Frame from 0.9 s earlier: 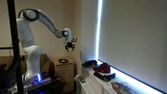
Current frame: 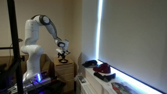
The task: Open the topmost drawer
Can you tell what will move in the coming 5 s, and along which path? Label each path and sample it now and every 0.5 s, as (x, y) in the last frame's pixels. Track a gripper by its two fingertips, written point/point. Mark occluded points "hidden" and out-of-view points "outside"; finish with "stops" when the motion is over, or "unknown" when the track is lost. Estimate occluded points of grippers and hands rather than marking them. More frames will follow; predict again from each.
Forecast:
gripper: (62, 60)/(59, 58) (62, 62)/(59, 59) (60, 65)/(58, 62) (60, 65)/(58, 62) (60, 66)/(58, 63) (60, 67)/(58, 65) (60, 67)/(59, 64) (61, 68)/(60, 65) (60, 68)/(59, 65) (62, 69)/(61, 66) (62, 68)/(61, 66)

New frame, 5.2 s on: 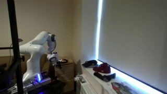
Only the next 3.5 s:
wooden drawer: (64, 69) (64, 69) (64, 69) (65, 70) (66, 71) (67, 73) stops
gripper: (61, 68)/(60, 66) (60, 69)/(60, 66) (59, 70)/(60, 66) (59, 71)/(60, 68) (60, 74)/(61, 71) (59, 76)/(61, 73) (57, 77)/(59, 74) (57, 78)/(59, 75)

